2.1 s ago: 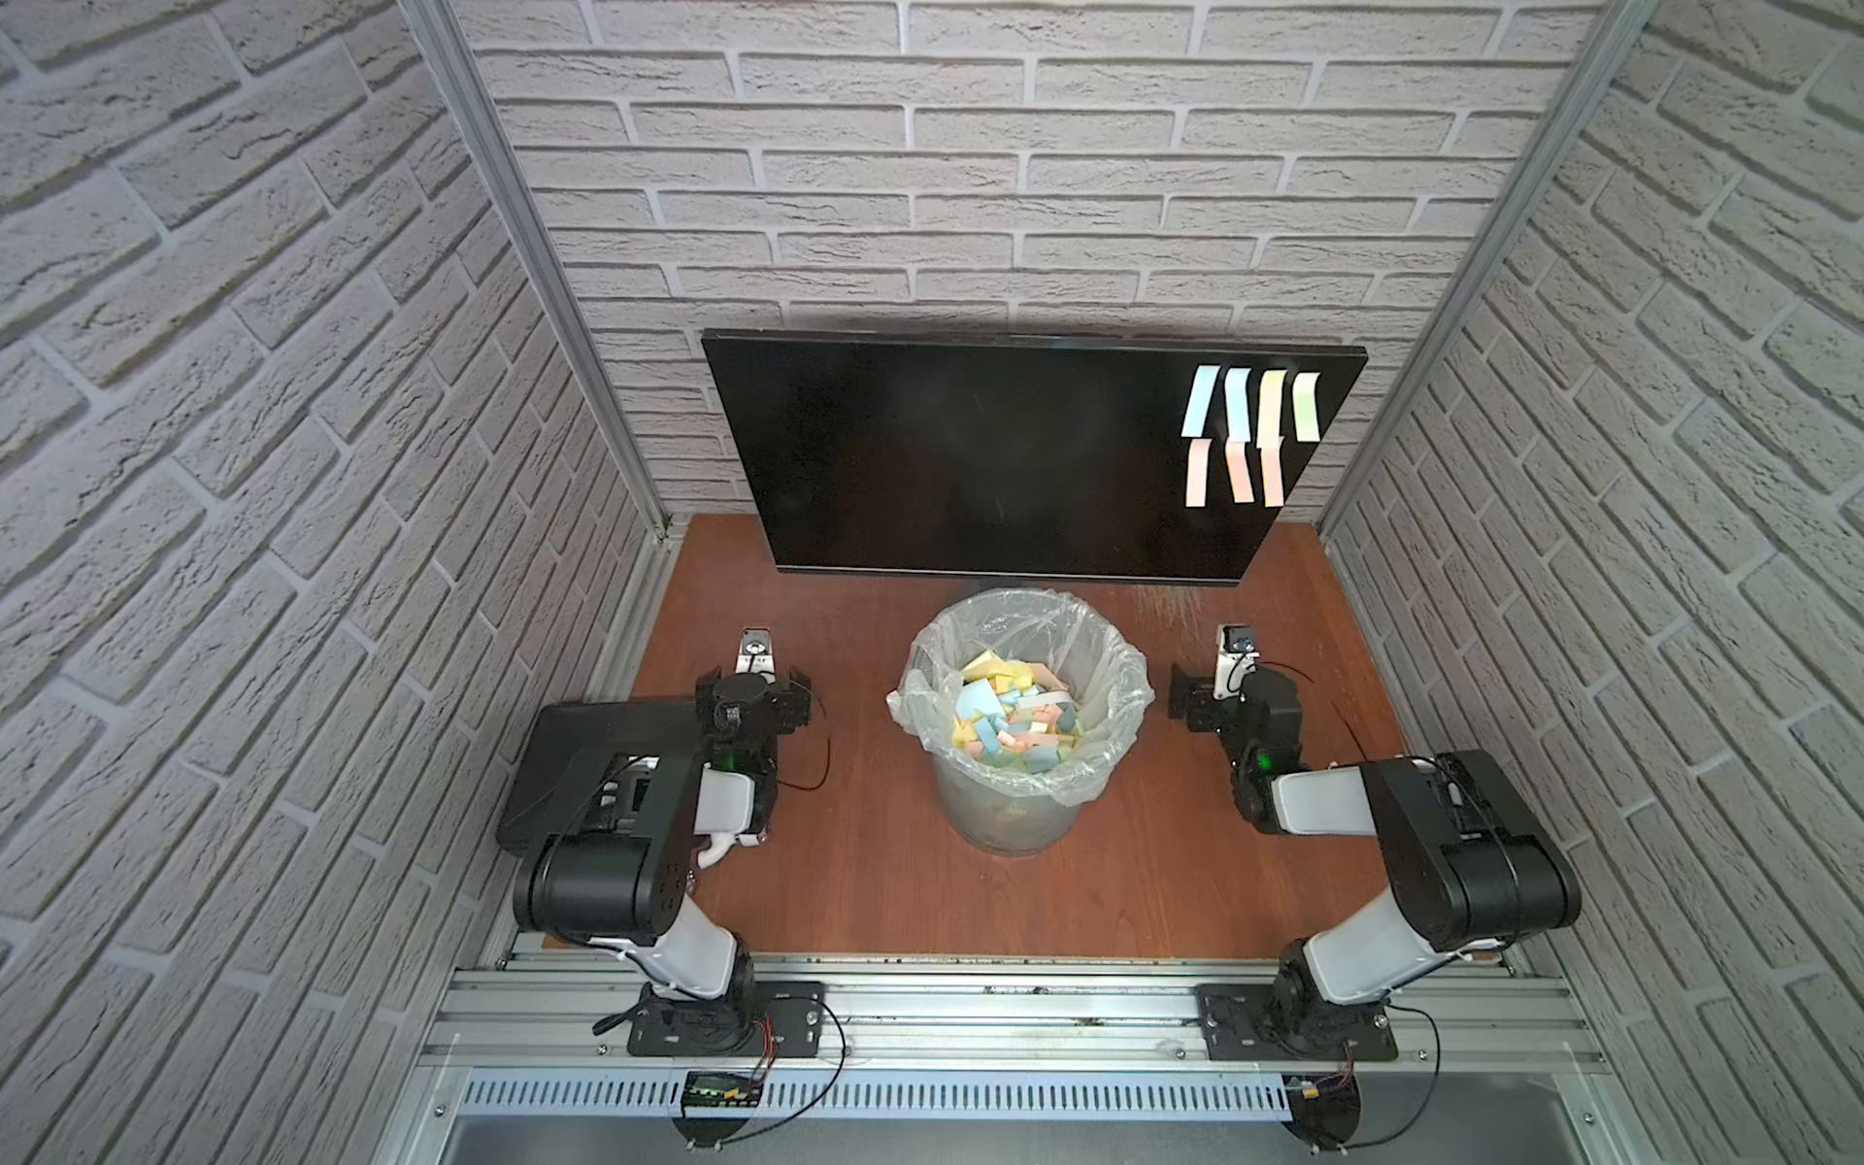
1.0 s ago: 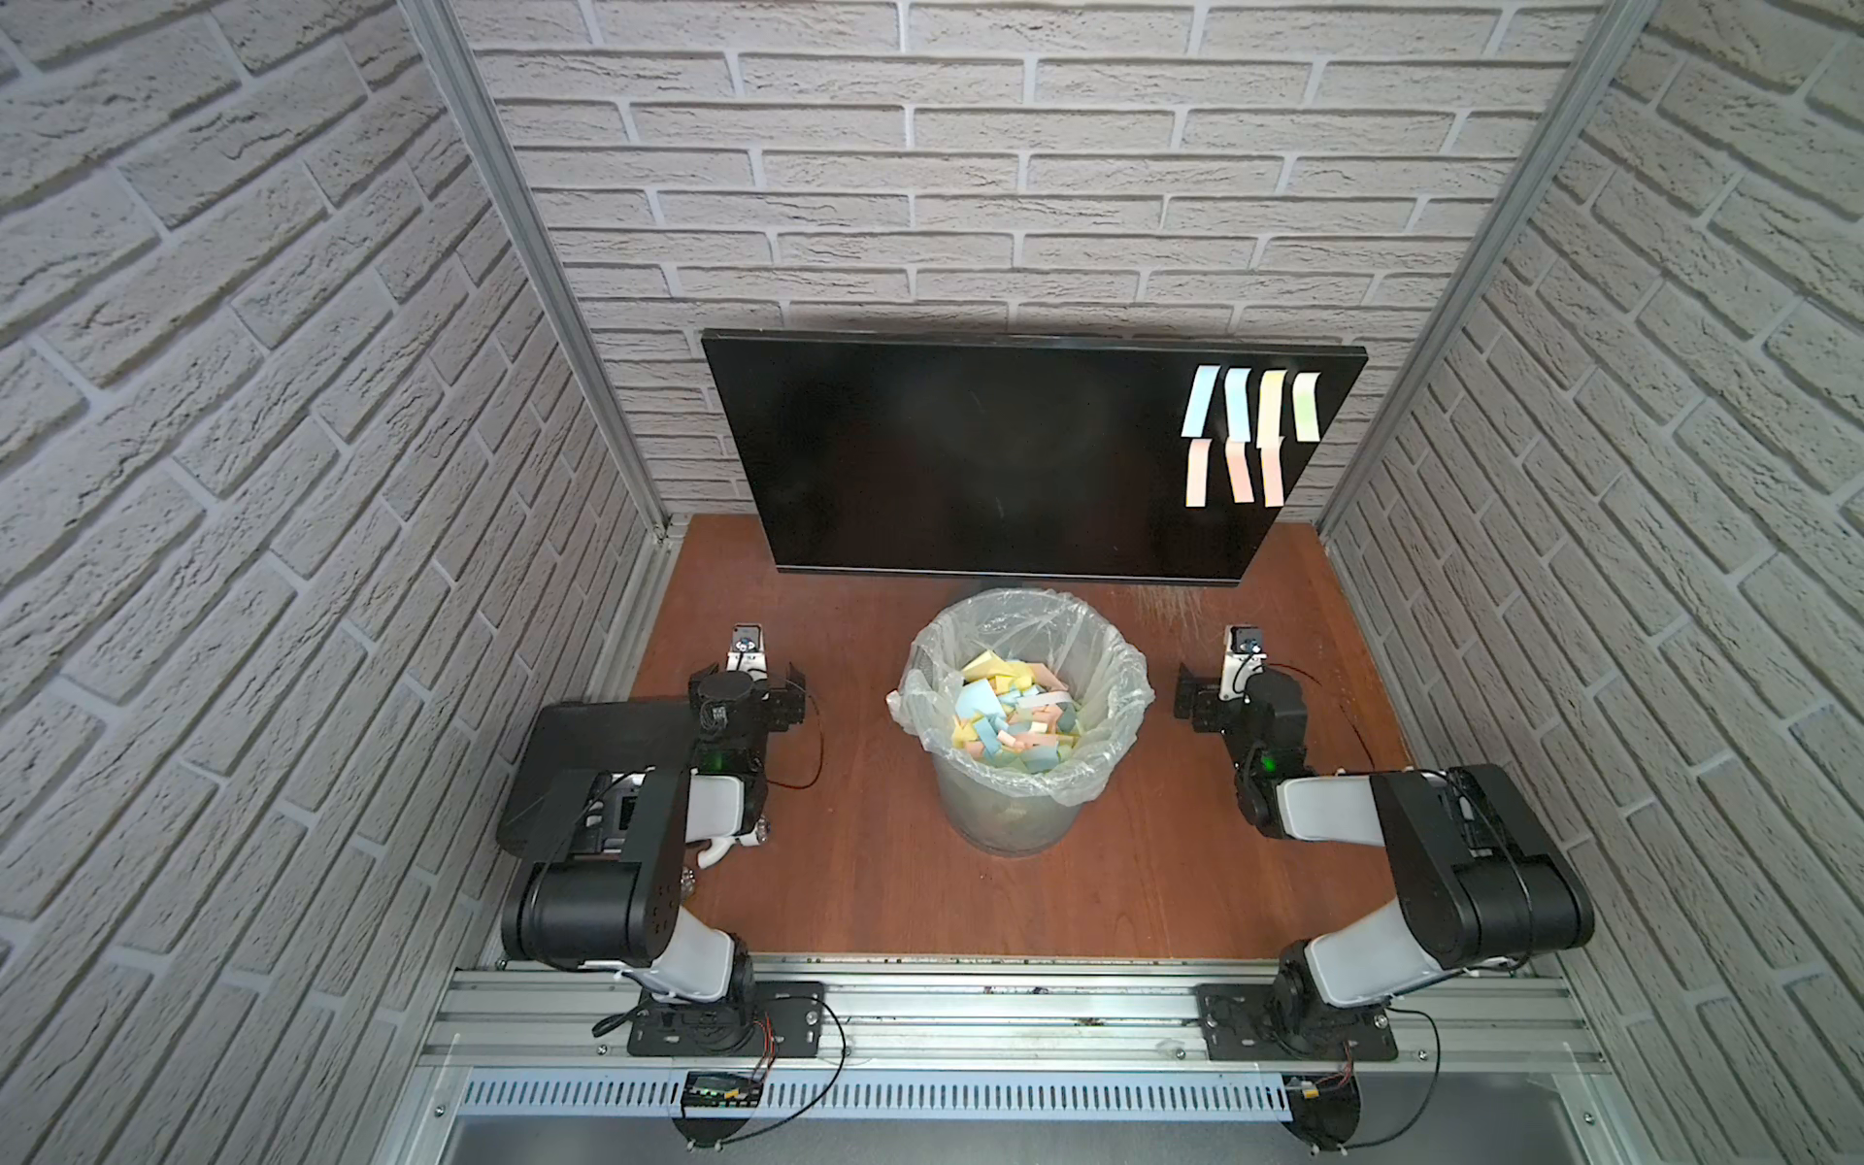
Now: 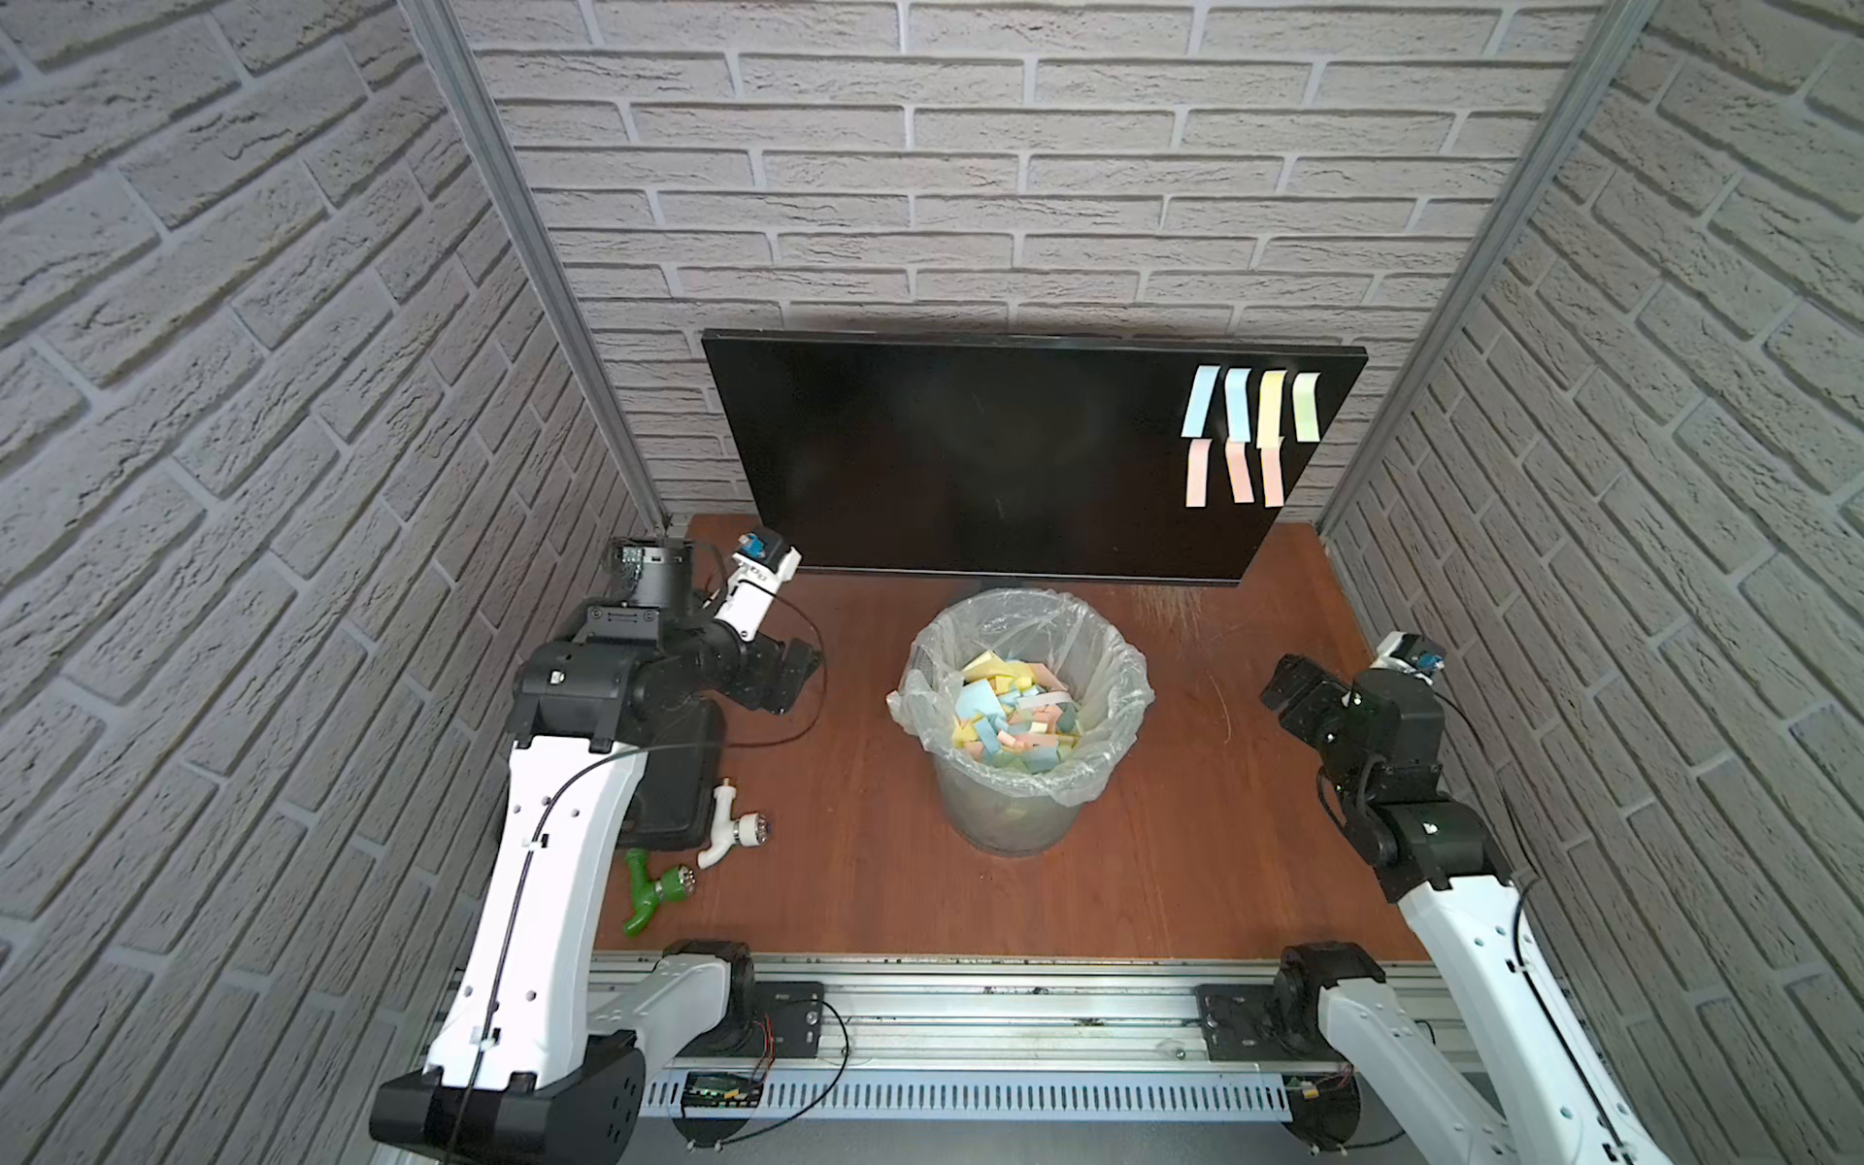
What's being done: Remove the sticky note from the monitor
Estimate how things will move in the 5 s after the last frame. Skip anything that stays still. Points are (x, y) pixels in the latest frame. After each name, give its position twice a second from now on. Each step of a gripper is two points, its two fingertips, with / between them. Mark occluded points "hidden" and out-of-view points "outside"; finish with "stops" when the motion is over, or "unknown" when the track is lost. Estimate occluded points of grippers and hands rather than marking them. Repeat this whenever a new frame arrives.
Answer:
green sticky note: (1305, 405) (1305, 405) (1305, 405) (1305, 405) (1305, 405) (1305, 405) (1305, 405) (1303, 407) (1312, 406) (1286, 441) (1224, 516)
left gripper: (798, 696)/(821, 652) (912, 679)/(929, 644) (926, 673)/(950, 638) stops
right gripper: (1261, 693)/(1290, 655) (1267, 731)/(1287, 693) (1270, 728)/(1290, 687) (1278, 668)/(1299, 632) (1261, 553)/(1290, 539) (1306, 473)/(1314, 456) (1311, 431)/(1317, 411) (1304, 431)/(1308, 419) (1315, 426)/(1320, 417) (1293, 459)/(1298, 450) (1225, 523)/(1230, 514)

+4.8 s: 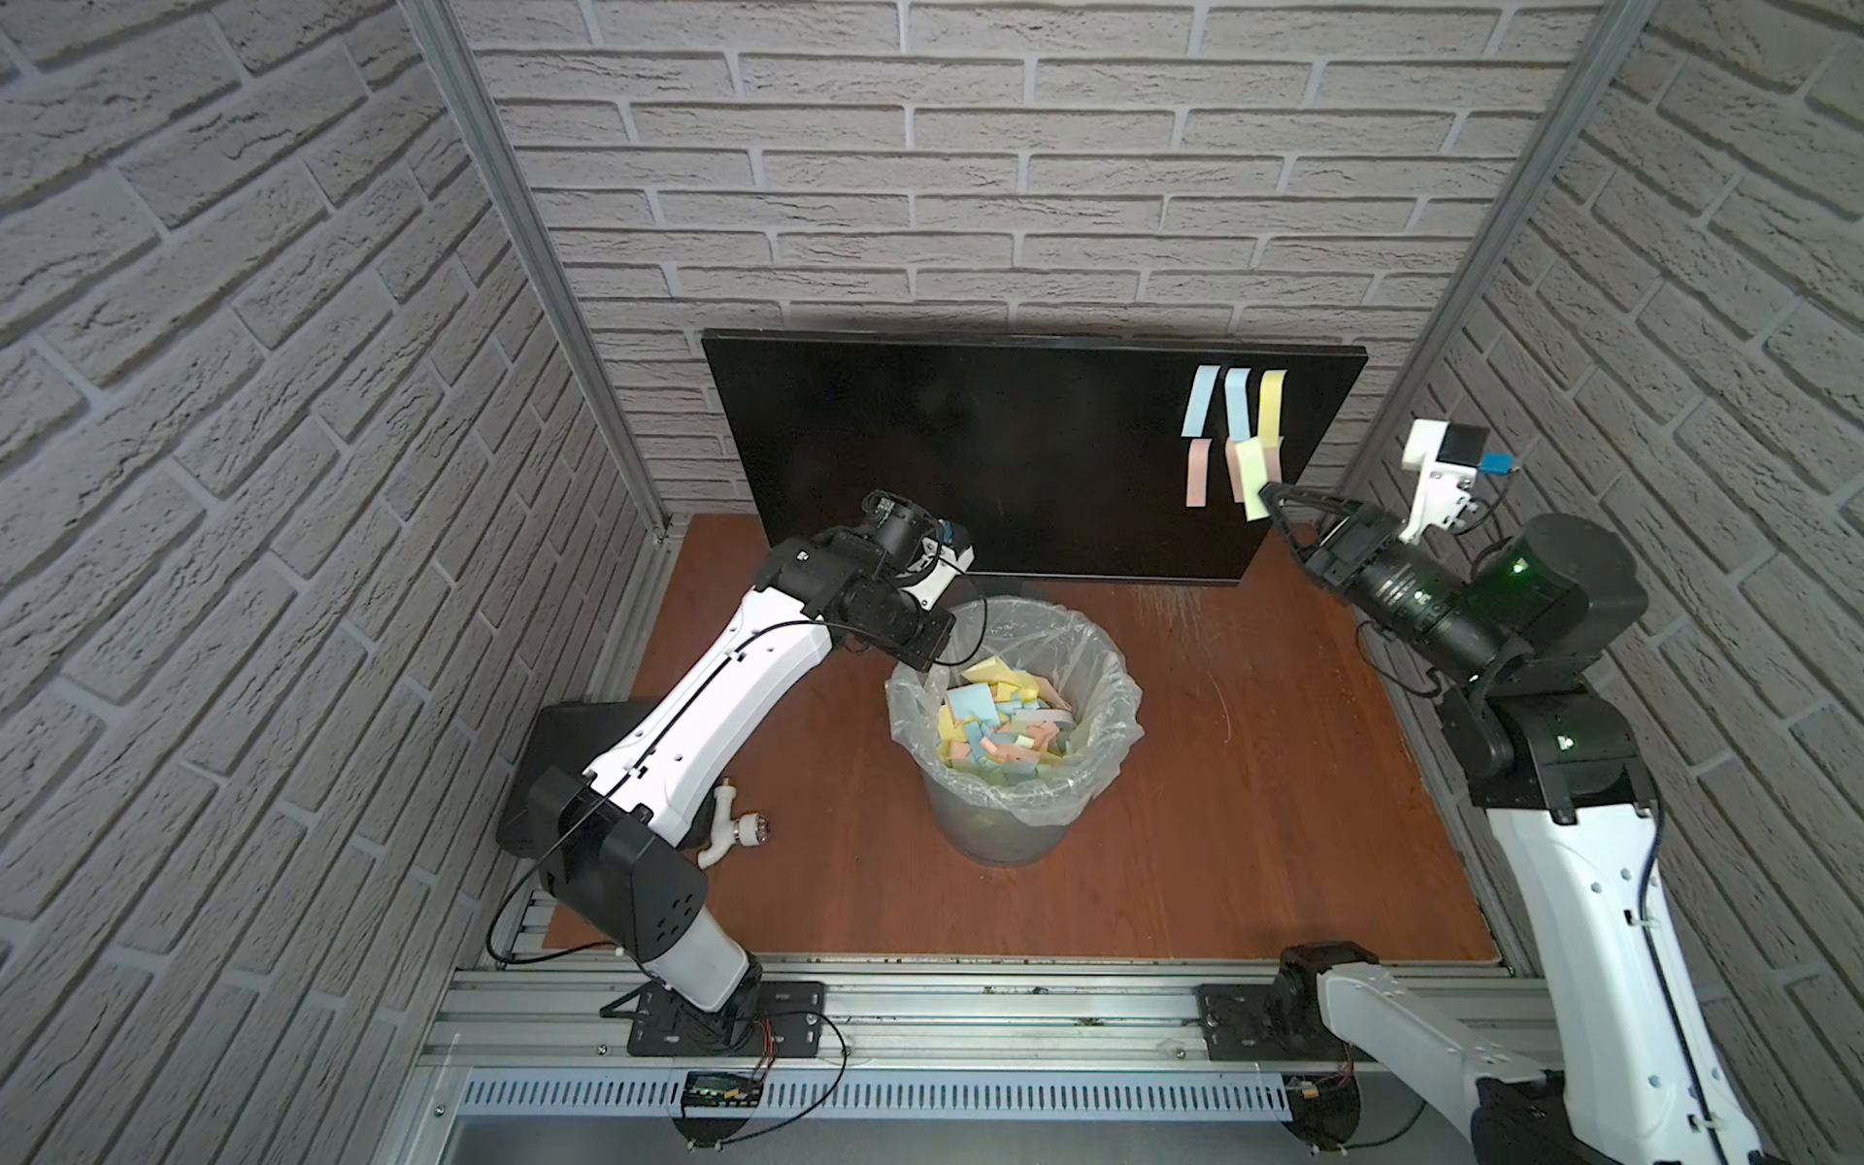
green sticky note: (1252, 478) (1181, 573) (1109, 669) (1051, 746) stops
right gripper: (1264, 495)/(1267, 486) (1167, 566)/(1173, 555) (1071, 637)/(1080, 624) (999, 684)/(1011, 669) (1086, 627)/(1099, 611) (1194, 577)/(1208, 564) (1240, 537)/(1253, 525) (1254, 495)/(1264, 482) (1267, 454)/(1274, 439) (1263, 434)/(1269, 423) (1259, 432)/(1265, 423)

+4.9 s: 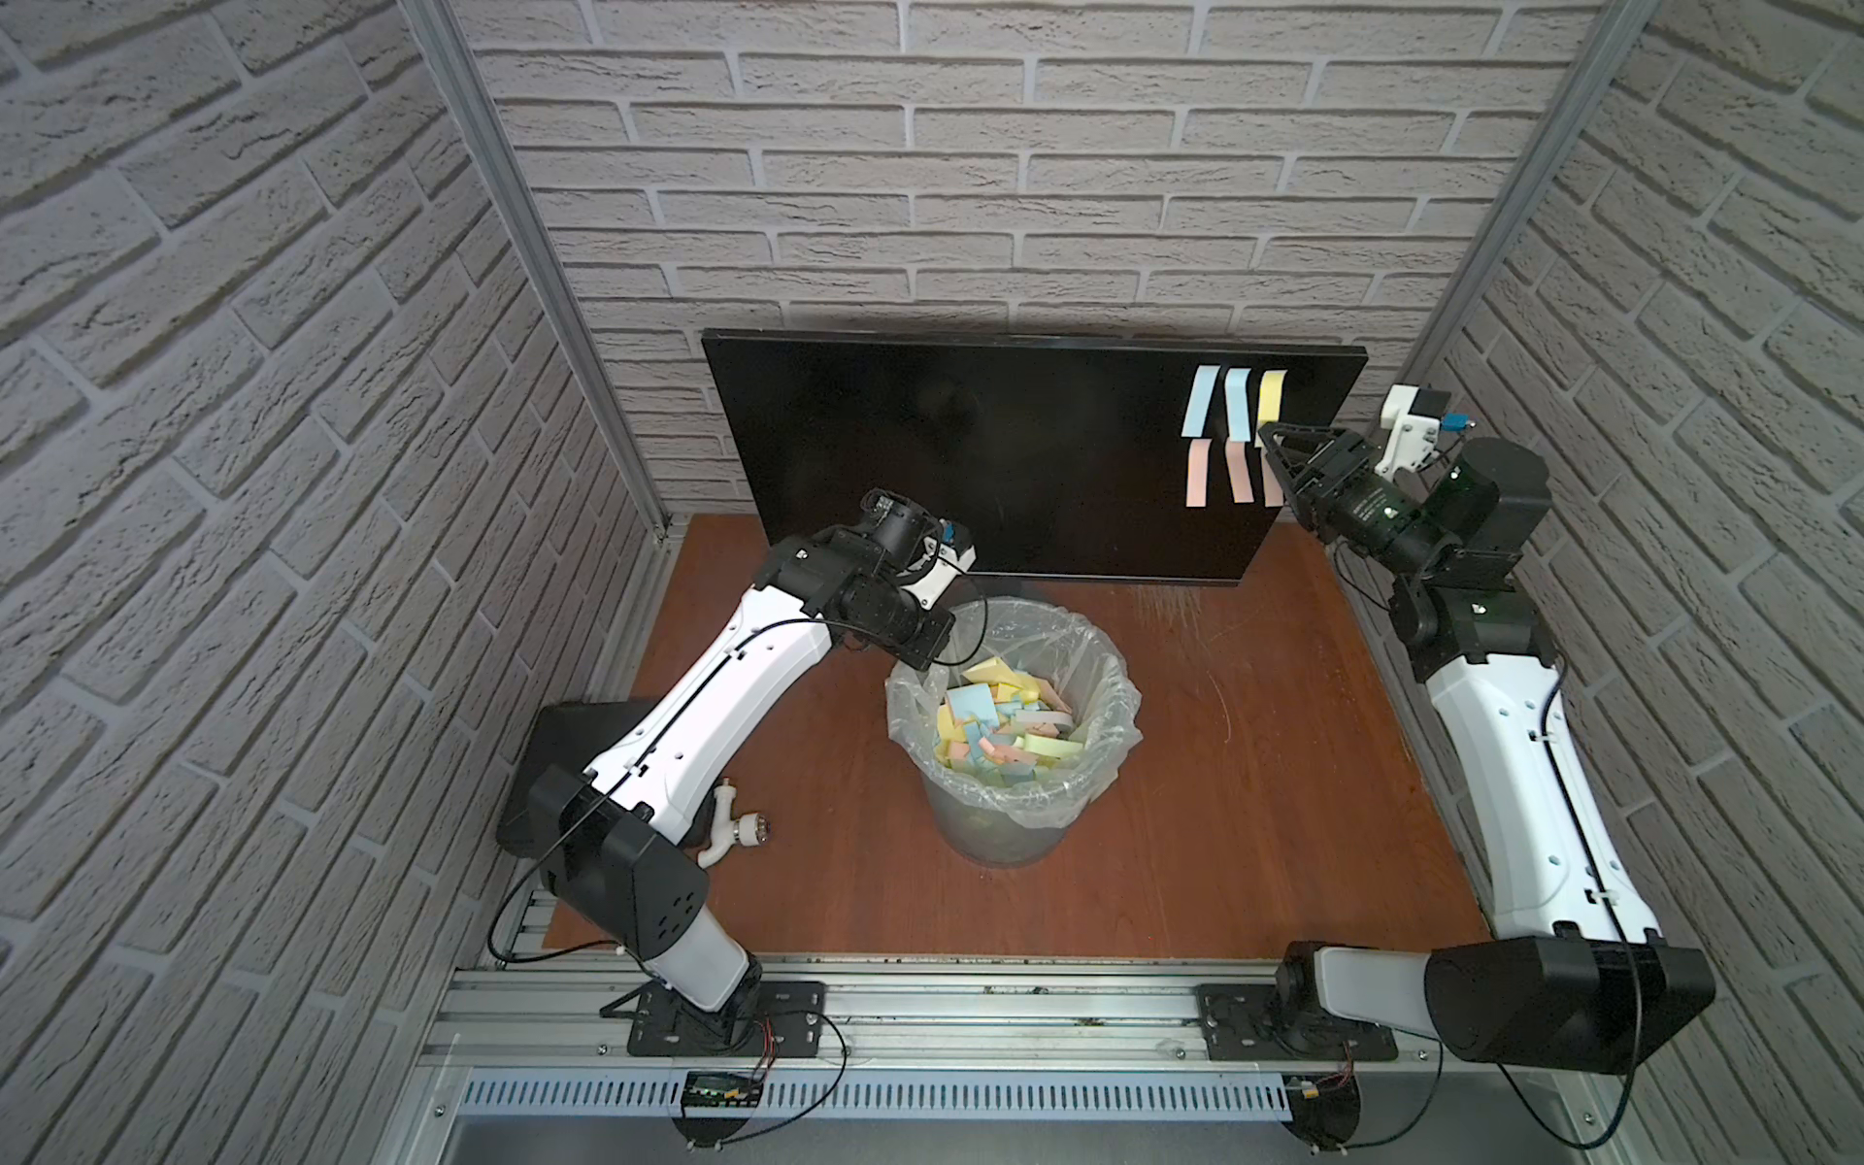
yellow sticky note: (1270, 408) (1270, 408) (1273, 406) (1280, 403) (1264, 426) (1102, 577) (1026, 656) (1008, 687) stops
right gripper: (1258, 434)/(1264, 425) (1261, 425)/(1267, 416) (1268, 427)/(1273, 418) (1276, 427)/(1282, 418) (1260, 452)/(1265, 443) (1109, 601)/(1113, 593) (1029, 674)/(1036, 663) (997, 695)/(1010, 681) (1065, 632)/(1080, 620) (1150, 556)/(1164, 544) (1212, 490)/(1221, 476)

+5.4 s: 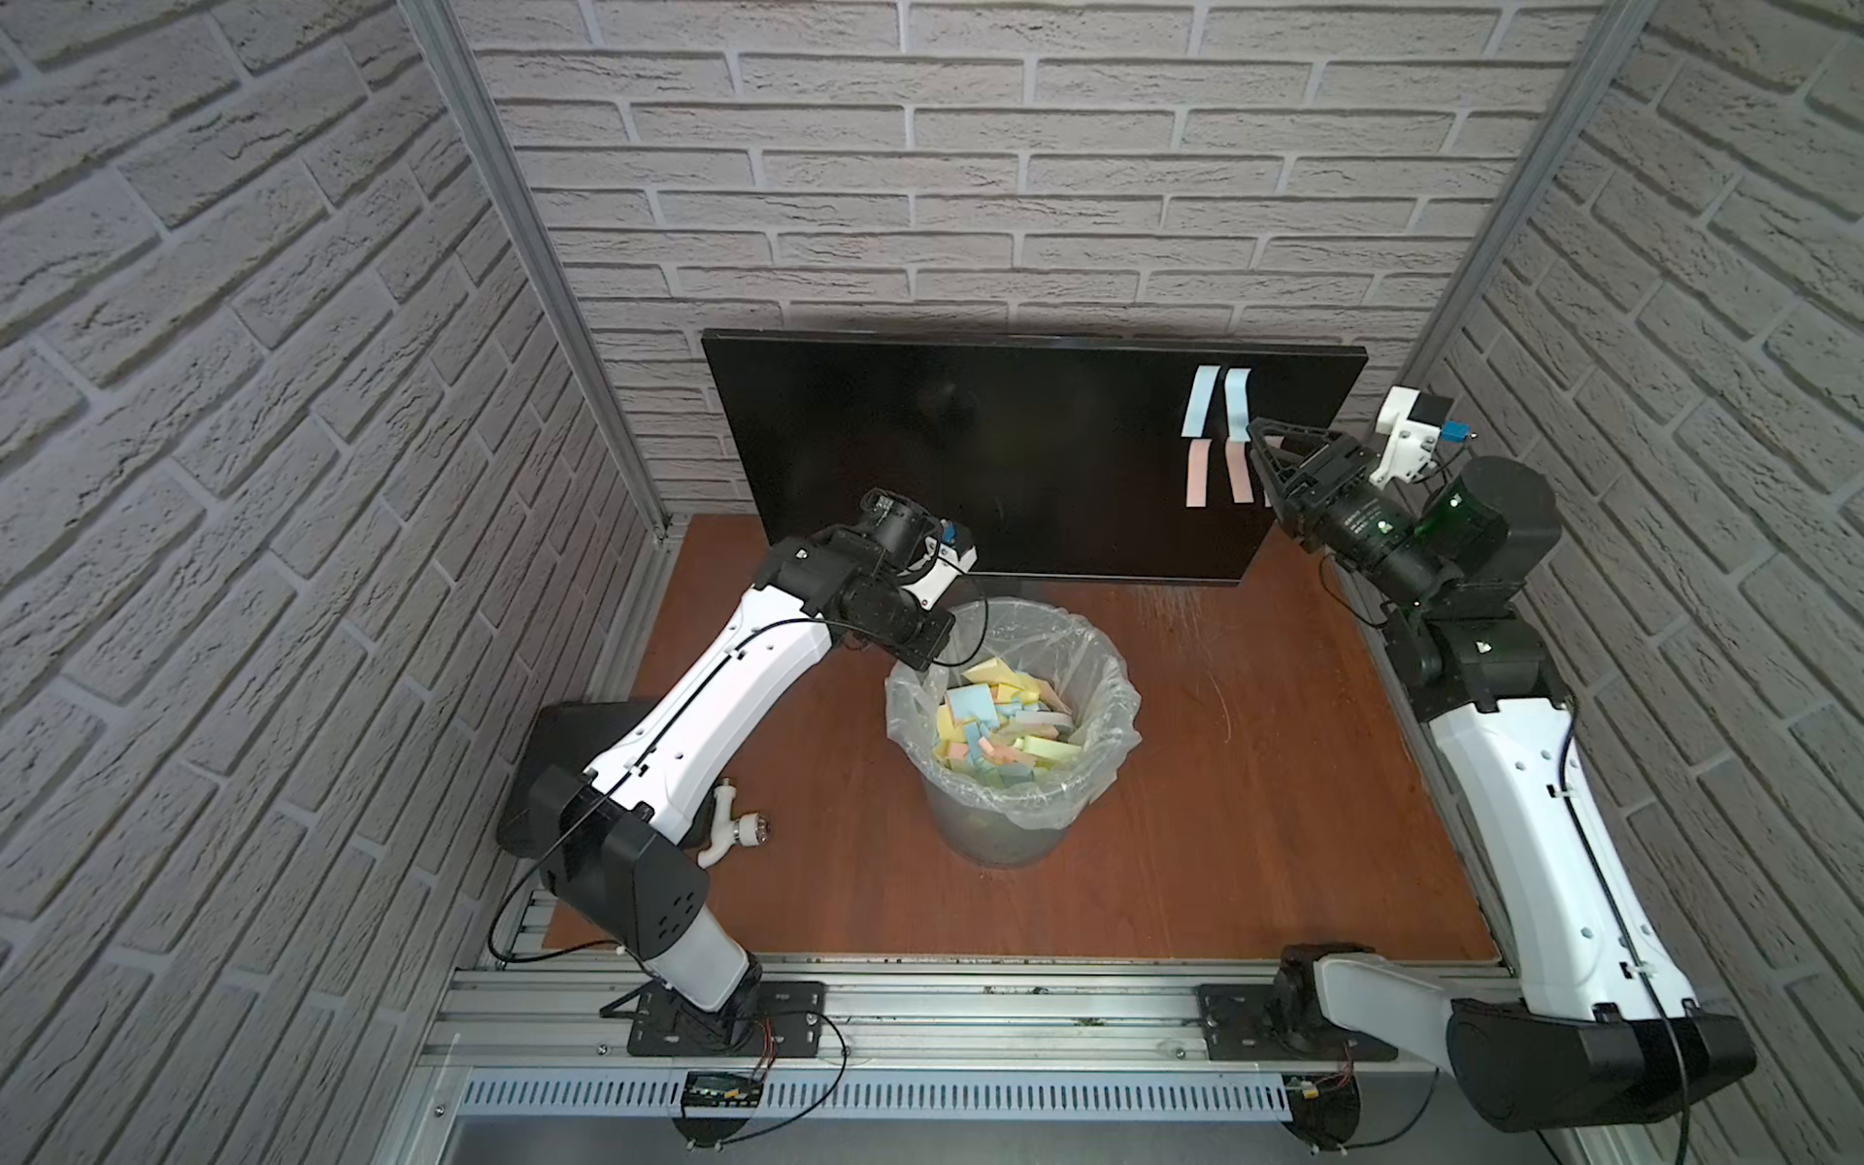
blue sticky note: (1238, 402) (1236, 402) (1238, 402) (1240, 401) (1251, 399) (1159, 483) (1045, 619) hidden hidden hidden hidden
right gripper: (1246, 440)/(1252, 419) (1239, 428)/(1241, 413) (1235, 428)/(1238, 416) (1238, 425)/(1241, 418) (1252, 422)/(1257, 414) (1167, 501)/(1170, 492) (1056, 632)/(1059, 623) (1012, 686)/(1017, 677) (994, 690)/(1005, 678) (967, 698)/(982, 681) (1041, 623)/(1056, 609)

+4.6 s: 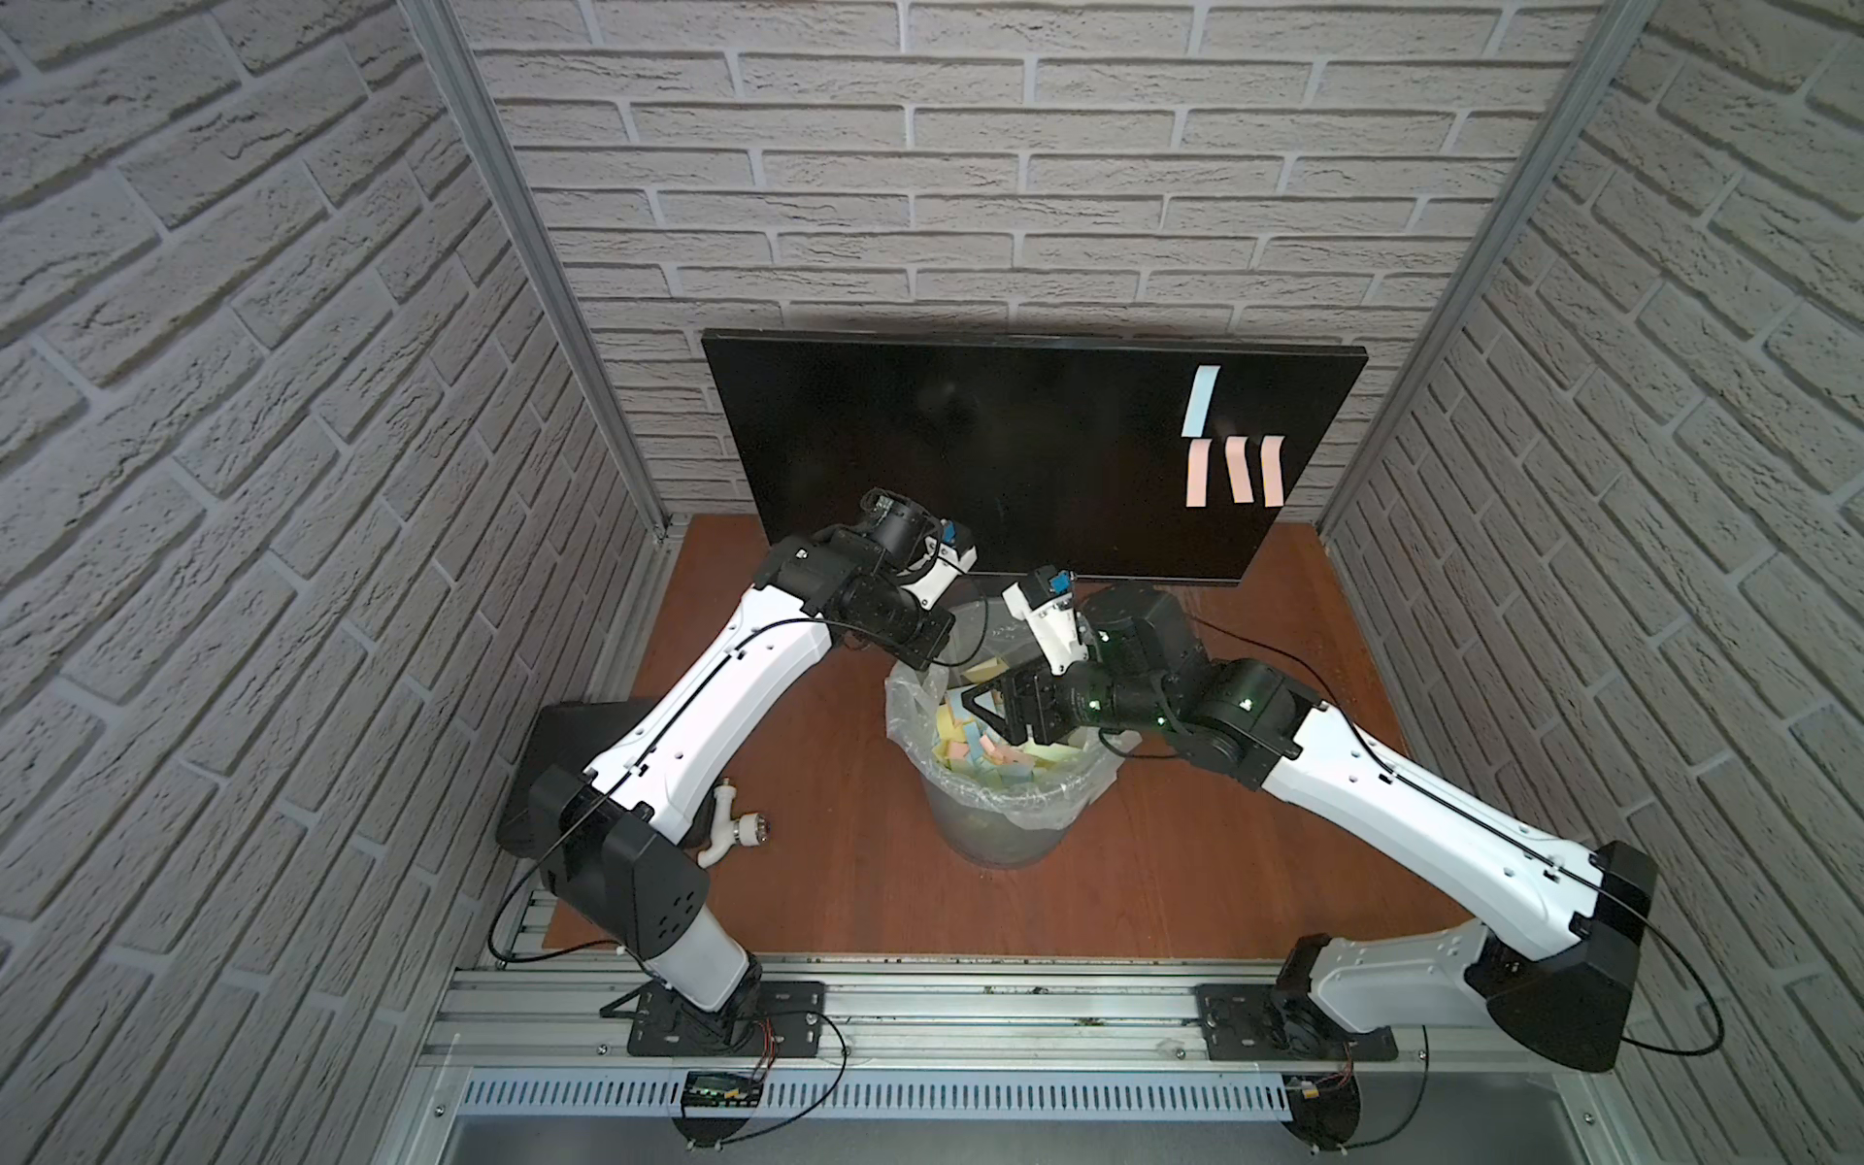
right gripper: (961, 699)/(976, 682) (1061, 604)/(1076, 591) (1145, 506)/(1158, 494) (1181, 437)/(1193, 424) (1177, 422)/(1191, 408) (1174, 413)/(1188, 398) (1175, 412)/(1187, 401) (1184, 421)/(1192, 413) (1197, 426)/(1203, 417) stops

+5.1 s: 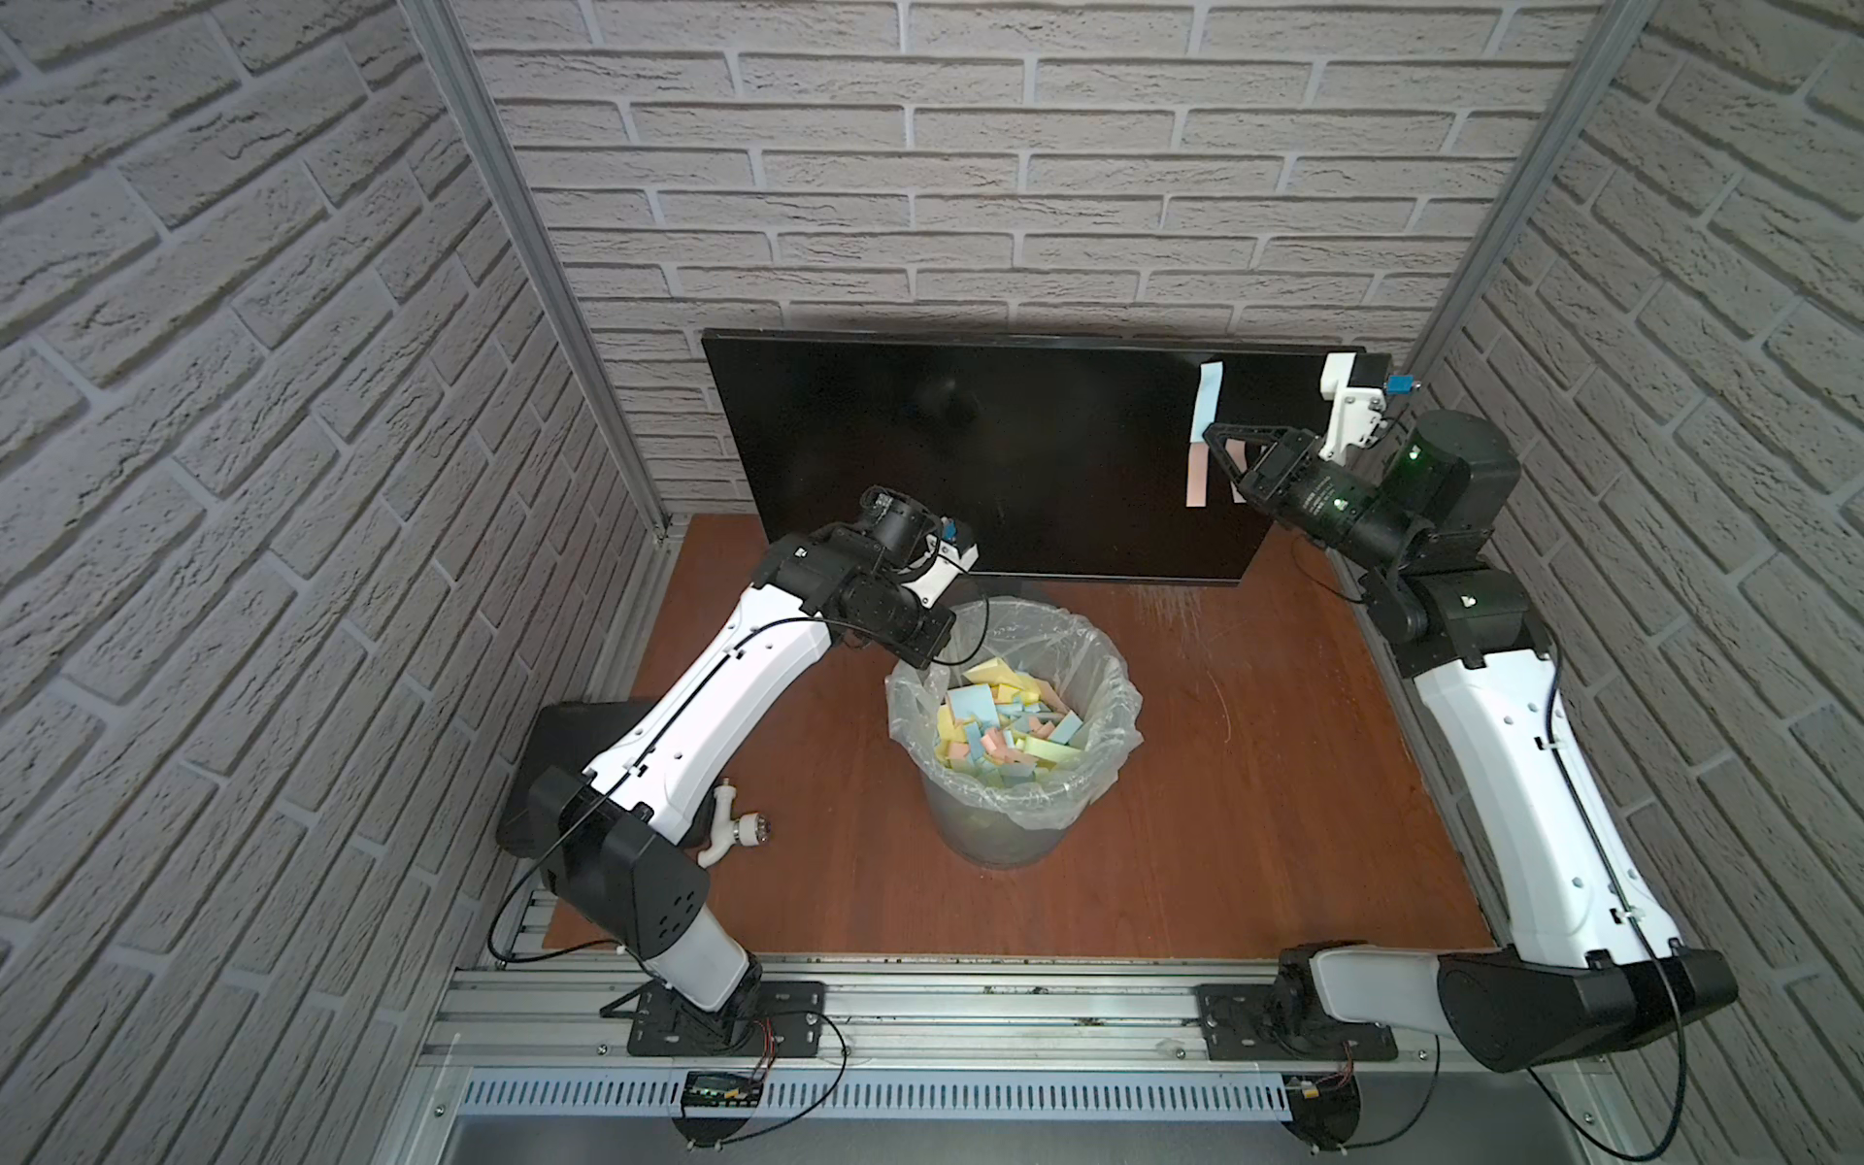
blue sticky note: (1206, 402) (1177, 433) (1094, 554) (1012, 662) (1005, 721) stops
right gripper: (1203, 434)/(1209, 425) (1179, 468)/(1182, 462) (1106, 584)/(1109, 578) (1031, 686)/(1034, 678) (1000, 719)/(1008, 708) (1002, 707)/(1018, 690) (1054, 653)/(1071, 638) (1126, 627)/(1142, 612) (1198, 601)/(1213, 586) (1256, 559)/(1269, 545) (1276, 507)/(1287, 495)

